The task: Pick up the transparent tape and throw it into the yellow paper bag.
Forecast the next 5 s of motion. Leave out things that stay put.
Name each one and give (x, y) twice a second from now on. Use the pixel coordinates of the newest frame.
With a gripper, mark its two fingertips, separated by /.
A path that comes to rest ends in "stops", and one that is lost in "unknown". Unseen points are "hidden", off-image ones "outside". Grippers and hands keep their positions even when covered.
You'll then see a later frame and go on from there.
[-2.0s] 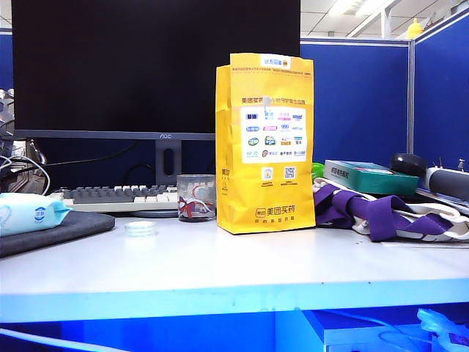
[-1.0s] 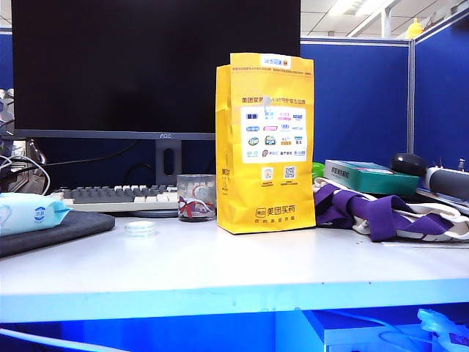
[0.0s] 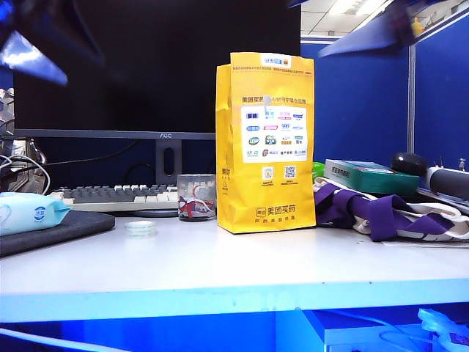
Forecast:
transparent tape roll: (140, 229) (140, 229) (140, 229) (140, 229) (140, 229) (138, 227) (137, 186) (155, 56) hidden hidden (297, 68)
robot's left gripper: (66, 82)/(101, 65) (93, 146)/(128, 135) (125, 184)/(156, 178) (125, 221)/(156, 220) (133, 232)/(164, 233) (132, 233)/(152, 237) (136, 203)/(154, 206) (154, 68)/(170, 64) outside outside (251, 27)/(276, 8)
robot's right gripper: (289, 6)/(322, 56) (266, 20)/(294, 73) (261, 41)/(288, 97) (225, 77)/(256, 133) (222, 85)/(253, 136) (222, 85)/(253, 136) (222, 86)/(254, 135) (213, 13)/(242, 65) outside outside outside

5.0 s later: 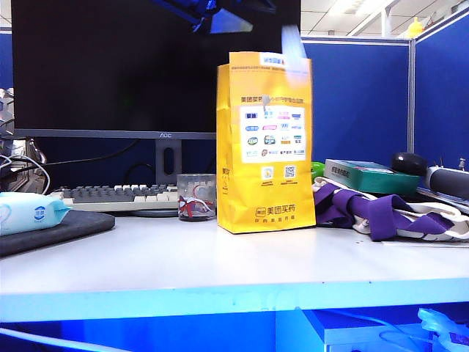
transparent tape roll: (295, 55) (332, 220) (337, 244) (337, 244) (337, 244) (337, 244) (337, 244) (337, 244) (336, 245) (331, 244) (314, 161)
robot's left gripper: (253, 26)/(276, 9) (217, 15)/outside (209, 60)/(227, 19) (289, 142)/(316, 125) (310, 184)/(338, 175) (326, 206)/(355, 203) (328, 238)/(359, 241) (332, 246)/(364, 250) (334, 248)/(353, 251) (332, 247)/(350, 250) (318, 169)/(334, 170)
robot's right gripper: outside outside outside/(390, 3) (380, 18)/(434, 45) (393, 40)/(447, 65) (391, 5)/(442, 43) (401, 52)/(455, 86) (397, 50)/(451, 84) (397, 50)/(450, 84) (397, 50)/(449, 83) (396, 50)/(446, 82)

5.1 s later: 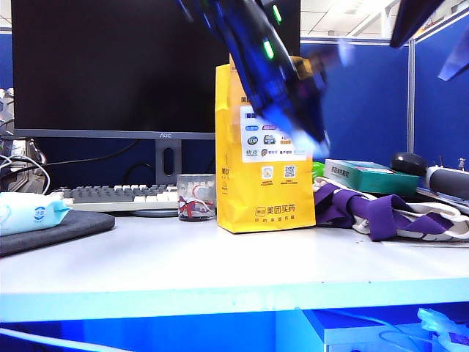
transparent tape roll: (311, 144) (300, 48) (291, 14) (263, 14) (256, 39) hidden hidden hidden hidden hidden hidden
robot's left gripper: (312, 149)/(327, 150) (308, 38)/(325, 31) (291, 11)/(307, 11) outside/(266, 1) (256, 40)/(270, 43) (247, 38)/(275, 39) outside outside outside outside outside
robot's right gripper: (394, 49)/(443, 81) (374, 40)/(422, 68) (352, 18)/(396, 48) outside/(383, 25) outside/(371, 13) outside/(371, 12) outside outside outside outside (439, 43)/outside

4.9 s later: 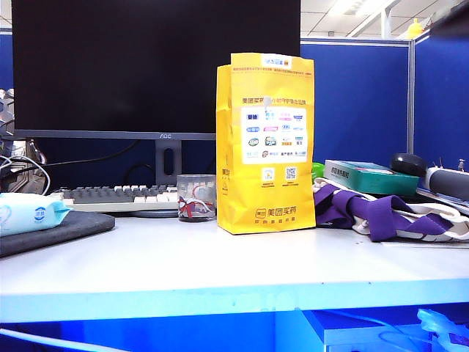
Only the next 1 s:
robot's right gripper: (436, 31)/outside (468, 82)/outside outside

